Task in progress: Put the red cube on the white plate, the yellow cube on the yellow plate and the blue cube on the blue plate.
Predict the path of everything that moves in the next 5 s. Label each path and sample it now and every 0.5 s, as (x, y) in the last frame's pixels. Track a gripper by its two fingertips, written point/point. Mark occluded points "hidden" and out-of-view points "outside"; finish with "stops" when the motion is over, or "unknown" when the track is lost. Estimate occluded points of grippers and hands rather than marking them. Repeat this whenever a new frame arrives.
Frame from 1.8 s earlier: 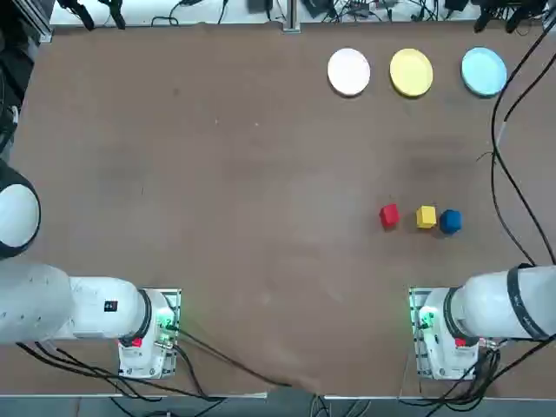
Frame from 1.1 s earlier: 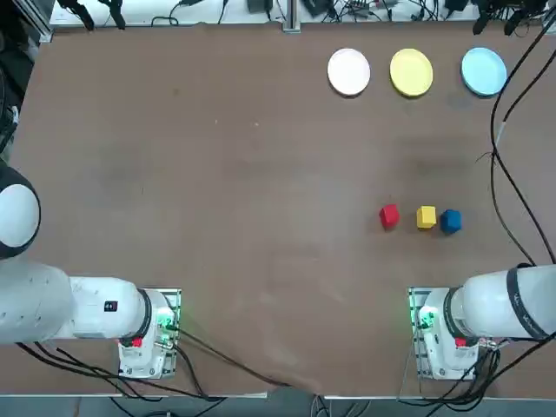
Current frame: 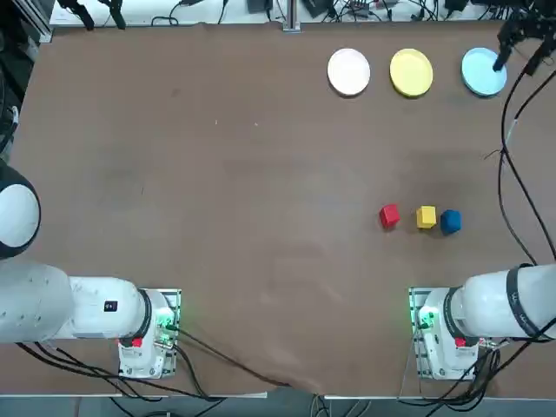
blue cube: (450, 222) (450, 222) (450, 222) (450, 222) (450, 222) (450, 222) (450, 222) (451, 222) (455, 217) (476, 156) (486, 96)
right gripper: (496, 70)/(528, 74) (498, 110)/(528, 117) (476, 151)/(504, 157) (456, 189)/(481, 195) (446, 209)/(469, 215) (444, 214)/(467, 219) (442, 218)/(465, 222) (441, 221)/(462, 224) (447, 215)/(466, 219) (467, 155)/(486, 158) (477, 92)/(498, 96)

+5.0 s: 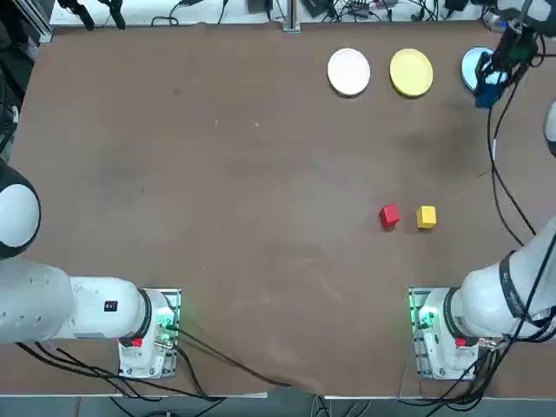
blue cube: (486, 96) (491, 72) (493, 65) (492, 70) (489, 69) (486, 70) (486, 70) (486, 70) hidden hidden hidden
right gripper: (477, 92)/(498, 96) (481, 70)/(501, 73) (484, 66)/(503, 67) (483, 71)/(501, 72) (480, 70)/(500, 71) (476, 67)/(501, 68) (474, 58)/(499, 60) (471, 50)/(497, 53) (462, 85)/(487, 87) (450, 134)/(475, 134) (441, 161)/(464, 161)

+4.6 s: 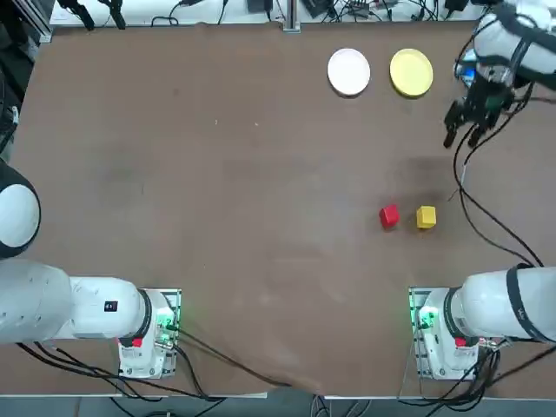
yellow cube: (426, 216) (426, 216) (426, 216) (426, 217) (426, 217) (426, 217) (427, 212) (431, 165) (430, 123) (425, 86) (420, 61)
right gripper: (447, 146)/(472, 146) (439, 166)/(462, 166) (430, 186)/(451, 187) (421, 204)/(442, 205) (414, 212)/(436, 214) (416, 220)/(437, 221) (417, 216)/(437, 217) (422, 170)/(442, 170) (420, 128)/(440, 129) (416, 92)/(435, 93) (411, 66)/(429, 68)

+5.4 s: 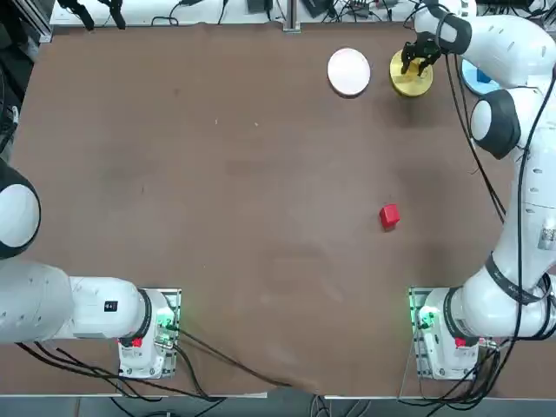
right gripper: (403, 72)/(420, 74) (400, 69)/(420, 70) (407, 46)/(427, 48) (411, 63)/(434, 65) (416, 80)/(440, 81) (421, 96)/(447, 98) (406, 147)/(430, 144) (394, 191)/(416, 185) (392, 205)/(413, 199) (390, 213)/(411, 209) (386, 216)/(407, 211)

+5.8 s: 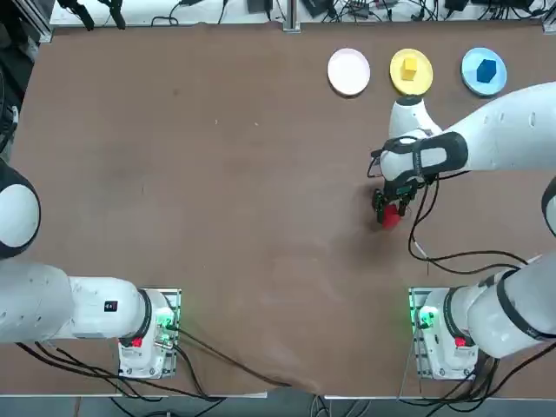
red cube: (390, 215) (390, 216) (393, 198) (389, 137) (386, 76) (371, 61) (359, 66) (356, 71) (354, 72) stops
right gripper: (381, 221)/(402, 215) (381, 225)/(400, 220) (382, 207)/(403, 202) (379, 145)/(400, 141) (376, 83)/(397, 79) (361, 68)/(381, 66) (350, 73)/(368, 70) (347, 76)/(366, 75) (345, 76)/(364, 76) (348, 71)/(369, 73) (359, 64)/(381, 65)

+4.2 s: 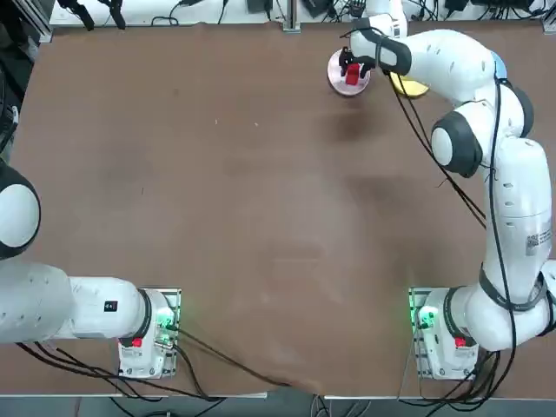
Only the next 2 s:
right gripper: (342, 75)/(362, 76) (353, 68)/(375, 69) (383, 49)/(407, 50) (441, 30)/(470, 33) (476, 27)/(506, 32)

